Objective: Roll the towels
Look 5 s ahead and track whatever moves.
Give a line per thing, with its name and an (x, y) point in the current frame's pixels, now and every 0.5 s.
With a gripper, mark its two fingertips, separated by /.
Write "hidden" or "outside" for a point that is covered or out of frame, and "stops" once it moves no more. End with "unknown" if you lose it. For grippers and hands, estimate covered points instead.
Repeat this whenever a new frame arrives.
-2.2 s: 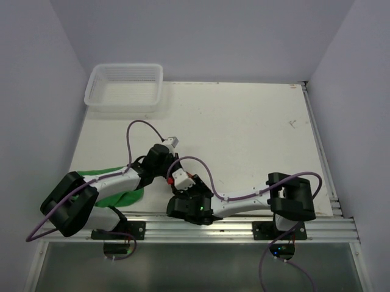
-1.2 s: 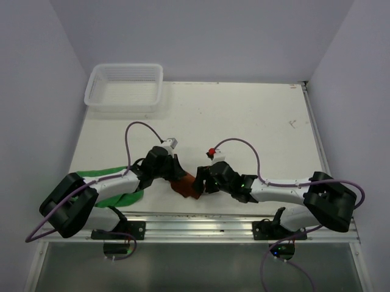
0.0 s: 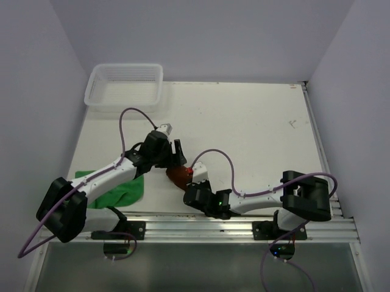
brown rolled towel: (181, 179) (181, 180) (181, 180) (181, 180) (182, 179) (182, 179) (183, 177) (184, 175) (174, 173) (165, 154) (151, 107)
robot's left gripper: (171, 162)/(186, 161) (165, 169)/(184, 166) (168, 174)/(186, 170) (163, 173)/(183, 169) (169, 177)/(188, 173) (171, 179)/(189, 175) (172, 182)/(187, 178) (179, 179)/(183, 178) (171, 174)/(176, 173) (157, 162)/(162, 162) (144, 90)/(149, 90)
robot's right gripper: (193, 186)/(196, 184) (188, 183)/(192, 182) (184, 186)/(188, 184) (187, 185)/(191, 183) (186, 185)/(190, 184) (184, 187)/(187, 185) (181, 188)/(184, 186) (178, 190)/(187, 186) (186, 188)/(200, 182) (195, 190)/(209, 185) (207, 173)/(222, 170)

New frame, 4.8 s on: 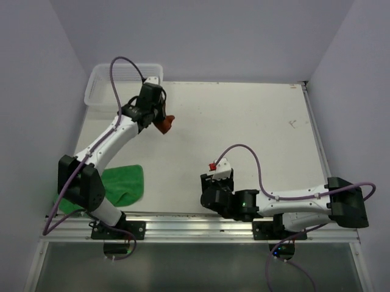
brown rolled towel: (162, 120) (129, 83) (135, 89) (141, 91) stops
robot's left gripper: (155, 115)/(161, 115) (123, 79)/(128, 78) (132, 94)/(136, 91) (140, 97)/(144, 94) (139, 97)/(148, 90) (135, 98)/(147, 89) (125, 85)/(138, 76) (94, 72)/(116, 65) (105, 124)/(127, 119) (91, 130)/(115, 124) (96, 135)/(120, 129)
robot's right gripper: (204, 179)/(218, 175) (210, 170)/(224, 167) (209, 172)/(223, 169) (209, 173)/(222, 171) (206, 172)/(220, 169) (205, 171)/(218, 168) (205, 169)/(219, 166) (204, 166)/(217, 163) (174, 175)/(186, 169) (141, 195)/(152, 189) (135, 197)/(144, 191)

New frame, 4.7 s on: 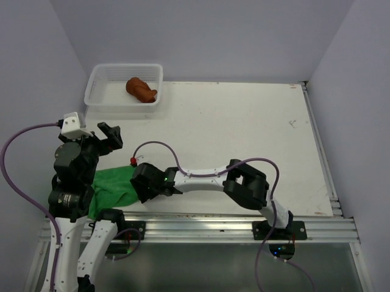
green towel: (101, 190) (101, 190) (113, 187) (157, 178) (188, 174) (188, 174) (188, 174) (188, 174) (190, 172) (194, 169) (194, 169)
robot's left gripper: (94, 132)/(118, 126) (97, 135)/(121, 130) (99, 137)/(123, 131) (118, 136)/(139, 133) (133, 138)/(152, 137) (134, 139)/(153, 137) (137, 140)/(155, 139) (138, 140)/(156, 139) (140, 140)/(157, 139) (161, 150)/(176, 151) (175, 166)/(181, 166)
robot's right gripper: (140, 197)/(151, 190) (135, 197)/(142, 193) (141, 192)/(141, 192) (222, 157)/(222, 157) (234, 156)/(243, 157) (222, 140)/(226, 140) (223, 146)/(228, 146) (223, 145)/(228, 145) (226, 144)/(226, 144) (247, 146)/(247, 146) (246, 146)/(246, 146)

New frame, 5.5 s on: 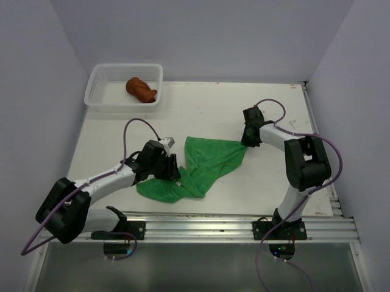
robot's left gripper: (173, 175)/(180, 176) (173, 176)/(181, 177) (176, 177)/(177, 178) (177, 173)/(177, 173) (181, 173)/(181, 173) (179, 180)/(184, 180) (178, 180)/(184, 180) (180, 177)/(186, 177) (179, 180)/(186, 180) (181, 178)/(186, 178) (183, 176)/(183, 176)

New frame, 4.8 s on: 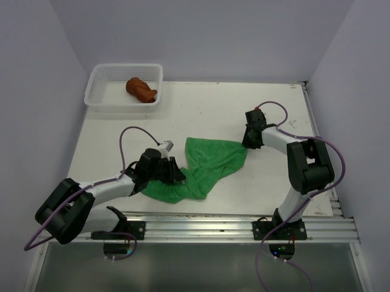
green towel: (196, 170) (195, 158) (191, 134) (203, 119) (201, 146) (201, 149) (198, 120) (198, 147) (199, 152) stops
robot's left gripper: (183, 177)/(185, 177) (177, 165)/(177, 165) (152, 119)/(152, 119) (133, 108)/(133, 108) (142, 162)/(142, 162) (137, 136)/(137, 136) (126, 101)/(126, 101) (136, 156)/(136, 156) (138, 167)/(138, 167) (138, 164)/(138, 164) (138, 152)/(138, 152)
robot's right gripper: (246, 147)/(246, 147) (248, 150)/(248, 150) (253, 124)/(253, 124) (278, 111)/(278, 111) (275, 148)/(275, 148) (272, 140)/(272, 140) (270, 102)/(270, 102) (263, 153)/(263, 153) (265, 172)/(265, 172) (266, 162)/(266, 162) (263, 148)/(263, 148)

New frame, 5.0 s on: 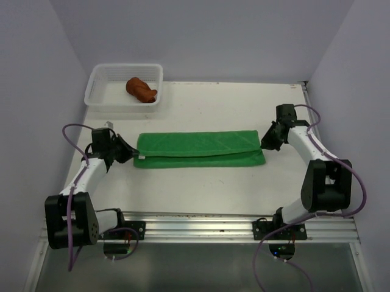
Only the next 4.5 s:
robot's left gripper: (138, 152)/(138, 152) (137, 144)/(137, 144) (138, 141)/(138, 141) (140, 142)/(140, 142) (140, 142)/(140, 142) (140, 141)/(141, 141) (140, 141)/(142, 140) (140, 138)/(142, 136) stops
robot's right gripper: (262, 147)/(262, 147) (261, 140)/(261, 140) (259, 136)/(259, 136) (258, 136)/(258, 136) (257, 136)/(257, 136) (256, 132)/(257, 133) (254, 131)/(257, 134) (254, 128)/(258, 131) (253, 127)/(257, 131) (253, 123)/(257, 126)

